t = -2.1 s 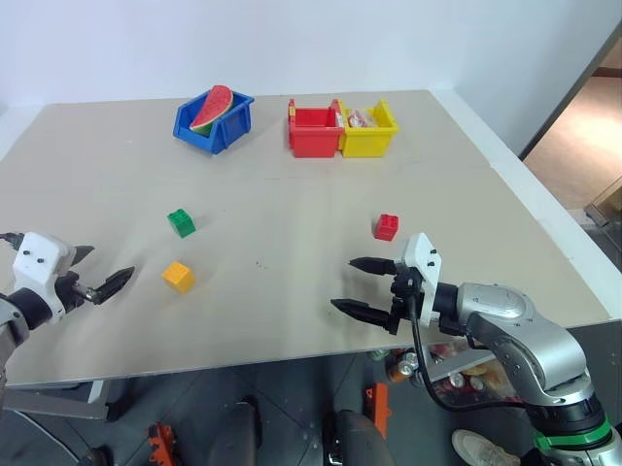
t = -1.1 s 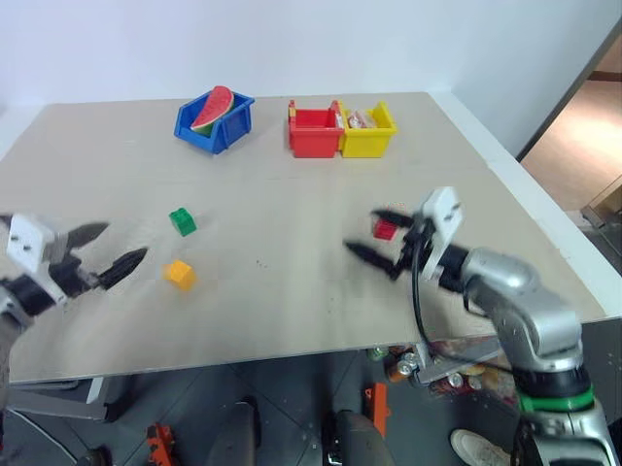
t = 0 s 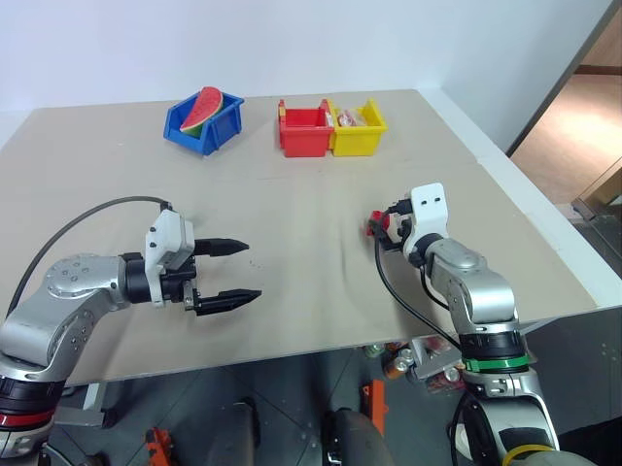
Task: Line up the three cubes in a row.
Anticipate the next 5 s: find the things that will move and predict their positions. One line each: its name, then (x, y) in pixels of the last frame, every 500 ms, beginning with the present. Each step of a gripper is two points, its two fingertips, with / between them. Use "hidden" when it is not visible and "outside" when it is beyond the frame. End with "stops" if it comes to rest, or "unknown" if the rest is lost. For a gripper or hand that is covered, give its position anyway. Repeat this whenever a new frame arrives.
red toy brick: (378, 224) (381, 223) (375, 217) (338, 185) (314, 214) (290, 242) (283, 256) (289, 260) stops
left gripper: (250, 247)/(262, 292) (253, 247)/(266, 293) (253, 244)/(267, 289) (243, 244)/(260, 286) (223, 248)/(245, 288) (202, 252)/(230, 289) (199, 252)/(227, 289) (192, 243)/(220, 278) (167, 221)/(194, 251) (141, 199)/(168, 224) (144, 206)/(171, 228)
right gripper: (388, 216)/(368, 223) (389, 219)/(364, 222) (382, 214)/(362, 218) (345, 180)/(325, 190) (315, 206)/(302, 222) (286, 232)/(280, 254) (274, 242)/(274, 272) (273, 232)/(275, 269) (272, 206)/(264, 246) (270, 181)/(254, 222) (273, 176)/(255, 218)

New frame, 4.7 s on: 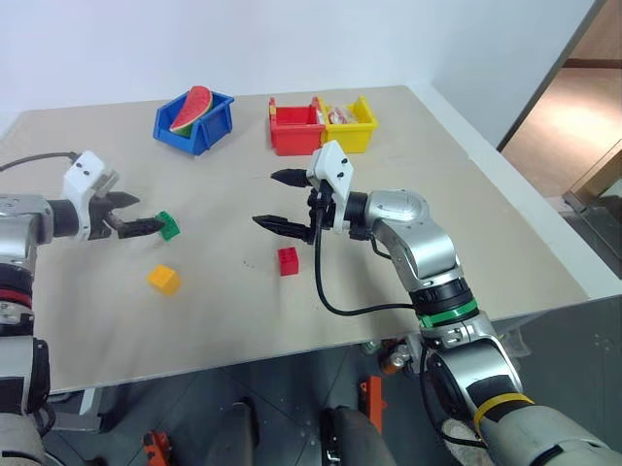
green toy brick: (167, 225) (167, 225) (168, 225) (166, 221) (201, 227) (233, 245) (246, 261) (249, 266) stops
left gripper: (140, 200)/(166, 223) (147, 210)/(173, 232) (154, 217)/(177, 234) (158, 218)/(175, 231) (195, 222)/(208, 238) (227, 237)/(238, 256) (240, 253)/(250, 272) (244, 256)/(253, 279) (246, 253)/(255, 282) (244, 249)/(253, 284) (200, 239)/(223, 269)
right gripper: (270, 176)/(252, 217) (276, 177)/(257, 219) (280, 176)/(262, 219) (284, 176)/(266, 219) (286, 197)/(276, 242) (288, 209)/(283, 255) (290, 210)/(286, 255) (292, 210)/(288, 256) stops

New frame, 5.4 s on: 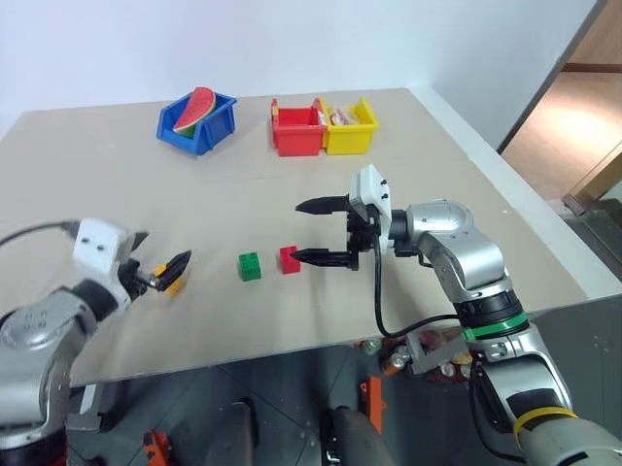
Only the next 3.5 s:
yellow toy brick: (167, 279) (170, 276) (169, 277) (177, 270) (200, 262) (210, 272) (201, 275) (199, 275)
left gripper: (149, 233)/(191, 250) (144, 259)/(186, 271) (154, 269)/(186, 277) (169, 266)/(192, 276) (193, 254)/(211, 272) (205, 262)/(218, 284) (196, 265)/(210, 287) (194, 265)/(207, 286)
right gripper: (294, 208)/(290, 254) (298, 209)/(293, 255) (302, 211)/(297, 257) (303, 211)/(298, 257) (301, 210)/(296, 256) (304, 213)/(298, 257) (305, 214)/(300, 259) (308, 216)/(303, 260)

